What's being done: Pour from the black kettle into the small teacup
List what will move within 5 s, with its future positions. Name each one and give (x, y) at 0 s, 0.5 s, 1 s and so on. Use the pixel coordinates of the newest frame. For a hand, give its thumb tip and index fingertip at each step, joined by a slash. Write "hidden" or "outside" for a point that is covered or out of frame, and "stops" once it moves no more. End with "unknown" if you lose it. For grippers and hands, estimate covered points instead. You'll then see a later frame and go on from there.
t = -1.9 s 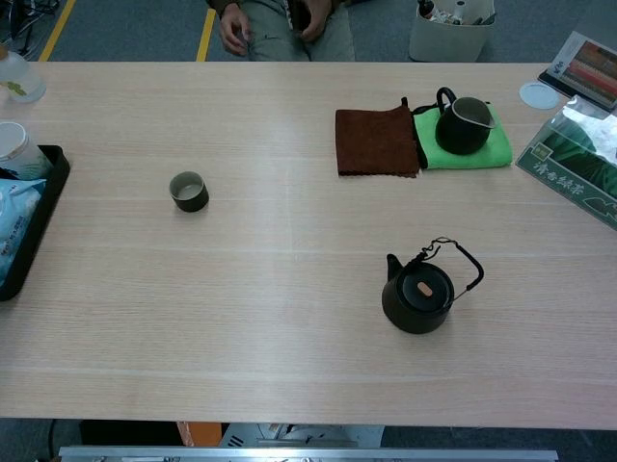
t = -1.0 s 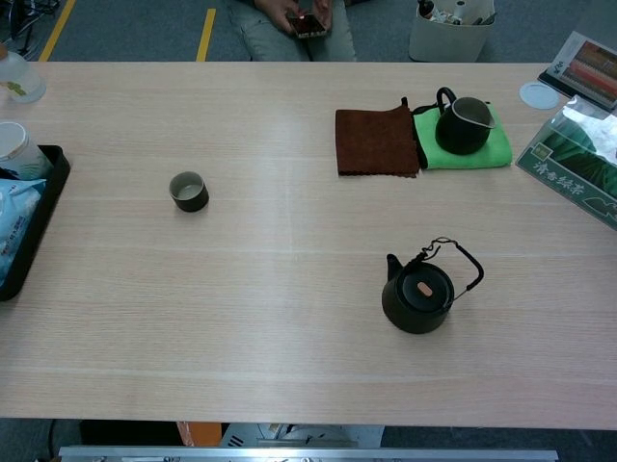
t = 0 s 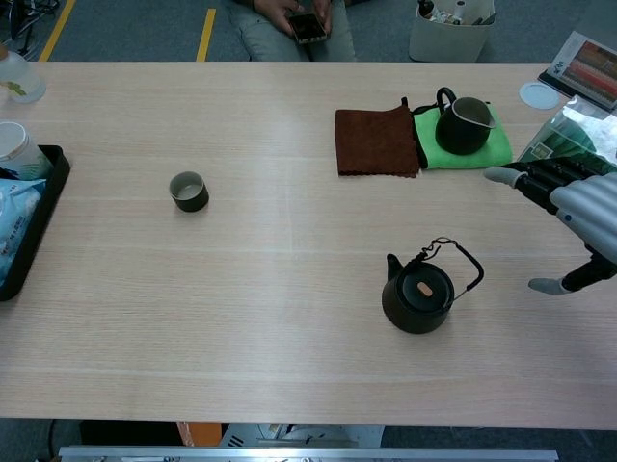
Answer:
black kettle: (421, 292) (421, 292) (417, 288) (408, 276) (403, 265) (403, 265) (403, 265) (403, 265) (403, 265) (404, 266) (406, 271)
right robot hand: (530, 284)/(485, 173) (497, 285)/(451, 184) (469, 276)/(426, 182) (447, 239)/(412, 147) (424, 210)/(393, 123) (430, 225)/(399, 150) (421, 239)/(390, 172) (396, 250)/(367, 187) (394, 258)/(365, 197) (411, 269)/(379, 205) (444, 298)/(404, 227)
human hand on the left: (302, 9)/(293, 33) (296, 13)/(294, 32) (292, 17)/(295, 32) (290, 24)/(297, 34) stops

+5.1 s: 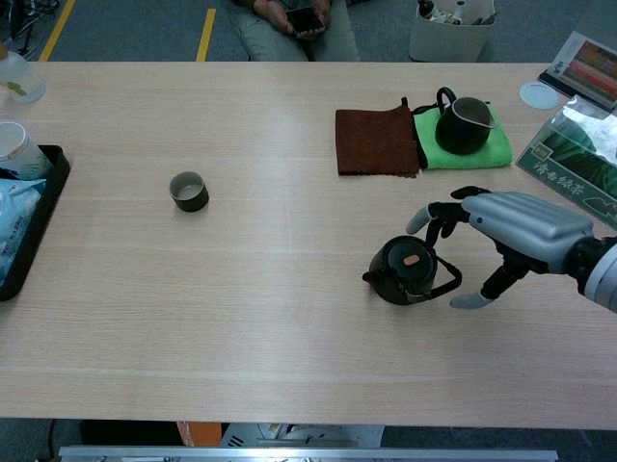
black kettle: (407, 271) (407, 271) (407, 271) (407, 271) (407, 273) (409, 276) (411, 278) (423, 274) (436, 229) (447, 212) (459, 199)
right robot hand: (451, 303)/(409, 231) (452, 318)/(417, 270) (457, 330)/(421, 287) (460, 342)/(423, 290) (460, 349)/(431, 306) (448, 338)/(443, 307) (430, 319)/(454, 288) (428, 295)/(459, 263) (412, 240)/(480, 209) (423, 205)/(498, 182) (438, 180)/(514, 167)
human hand on the left: (290, 27)/(297, 36) (290, 23)/(292, 32) (289, 21)/(296, 34) (287, 18)/(293, 30) (288, 19)/(294, 31) (295, 19)/(298, 35) (304, 12)/(298, 37) (308, 8)/(306, 36) (310, 7)/(308, 34) (309, 4)/(307, 28) (305, 6)/(298, 32)
human hand on the right: (321, 17)/(317, 35) (321, 15)/(327, 29) (319, 16)/(321, 32) (316, 16)/(320, 28) (318, 17)/(322, 29) (323, 18)/(326, 31) (324, 16)/(332, 30) (334, 14)/(338, 26) (337, 13)/(341, 25) (334, 12)/(340, 23) (324, 15)/(331, 29)

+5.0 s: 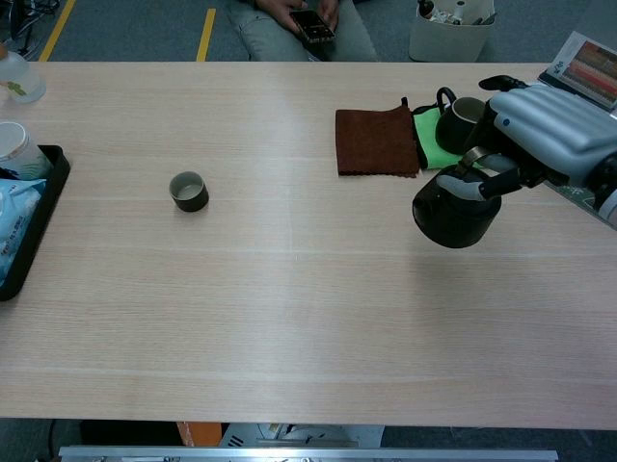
black kettle: (459, 199) (484, 179) (501, 165) (498, 160) (504, 136) (504, 128) (497, 126) (501, 126) (505, 128) stops
small dark teacup: (189, 192) (189, 192) (189, 192) (189, 192) (189, 192) (189, 192) (189, 192) (189, 192) (189, 192) (191, 193) (217, 207)
right robot hand: (438, 180)/(514, 167) (464, 160)/(536, 155) (478, 144)/(553, 141) (478, 136)/(557, 128) (482, 107)/(565, 97) (481, 98)/(565, 86) (475, 96)/(558, 84) (480, 95)/(564, 82) (485, 98)/(568, 85) (486, 101)/(569, 89) (485, 104)/(568, 90)
left robot hand: outside outside outside (23, 215)/(58, 130) (99, 212)/(137, 138) (149, 212)/(183, 151) (160, 204)/(186, 160) (169, 206)/(193, 167) (179, 209)/(200, 173) (184, 208)/(202, 176) (207, 223)/(229, 190)
human hand on the left: (305, 6)/(298, 32) (294, 9)/(287, 35) (288, 10)/(281, 36) (287, 10)/(281, 36) (291, 11)/(281, 37) (291, 11)/(281, 36) (291, 10)/(281, 36) (291, 10)/(281, 36) (292, 11)/(282, 36) (293, 10)/(284, 36) (293, 19)/(292, 30)
human hand on the right: (324, 15)/(331, 29) (305, 22)/(318, 35) (299, 23)/(312, 38) (305, 23)/(312, 38) (307, 20)/(312, 38) (306, 24)/(313, 37) (310, 25)/(314, 36) (310, 25)/(314, 36) (305, 26)/(314, 36) (308, 23)/(315, 36) (325, 14)/(330, 22)

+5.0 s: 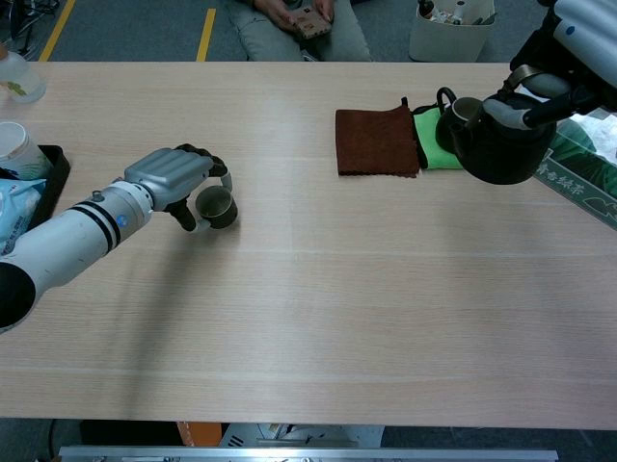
black kettle: (505, 132) (503, 134) (507, 135) (508, 136) (494, 142) (453, 153) (411, 167) (365, 182) (333, 186) (315, 192) (310, 188)
small dark teacup: (217, 207) (256, 227) (267, 234) stops
right robot hand: (485, 104)/(568, 90) (483, 106)/(567, 91) (487, 106)/(572, 93) (488, 108)/(572, 95) (472, 115)/(554, 101) (429, 131)/(501, 117) (384, 148)/(446, 134) (335, 165)/(386, 152) (300, 172)/(343, 159) (280, 185)/(315, 170) (273, 190)/(301, 177)
left robot hand: (207, 223)/(229, 190) (247, 244)/(271, 209) (258, 252)/(280, 217) (256, 251)/(281, 209) (242, 237)/(272, 174) (138, 176)/(160, 102) (56, 143)/(71, 61) (9, 132)/(18, 50) outside outside outside
human hand on the left: (293, 19)/(292, 30) (288, 12)/(291, 23) (289, 10)/(294, 25) (297, 7)/(293, 27) (294, 6)/(291, 26) (293, 6)/(292, 26) (296, 8)/(292, 26) (295, 13)/(292, 25) (297, 7)/(294, 27) stops
human hand on the right: (325, 14)/(330, 22) (317, 9)/(325, 22) (321, 11)/(329, 23) (310, 12)/(323, 25) (311, 9)/(323, 21) (314, 8)/(324, 23) (315, 11)/(324, 23) (317, 9)/(324, 21) (316, 9)/(325, 23) stops

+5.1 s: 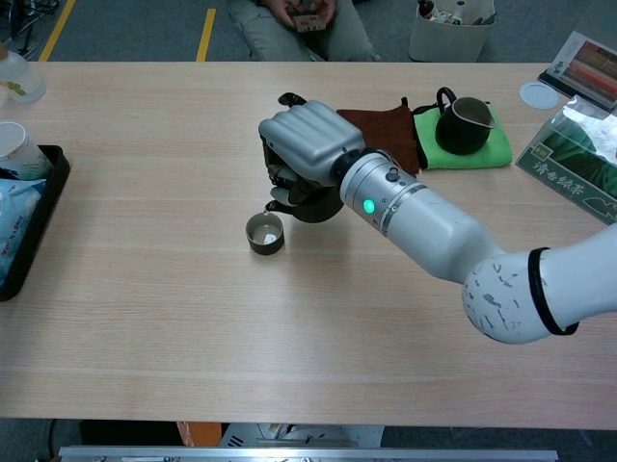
black kettle: (308, 188) (303, 186) (304, 185) (305, 184) (305, 187) (309, 192) (334, 196) (379, 203) (403, 215) (407, 226) (407, 227)
right robot hand: (272, 192)/(298, 178) (268, 195)/(288, 182) (270, 195)/(287, 182) (272, 194)/(288, 181) (271, 195)/(291, 182) (275, 192)/(304, 180) (305, 186)/(343, 175) (356, 191)/(396, 180) (383, 206)/(422, 196) (391, 221)/(425, 212) (395, 233)/(413, 219)

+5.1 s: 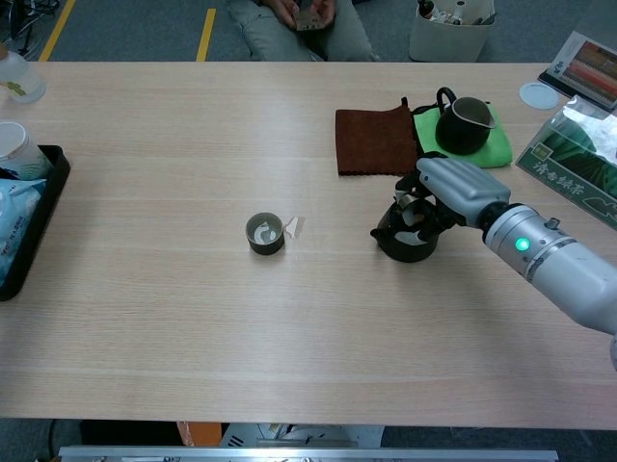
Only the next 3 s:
right robot hand: (396, 236)/(411, 220) (400, 238)/(407, 216) (404, 234)/(401, 203) (410, 232)/(386, 174) (441, 219)/(410, 119) (522, 191)/(501, 73) outside
human hand on the left: (296, 11)/(295, 27) (296, 9)/(298, 25) (296, 6)/(302, 24) (298, 4)/(308, 25) (297, 6)/(304, 26) stops

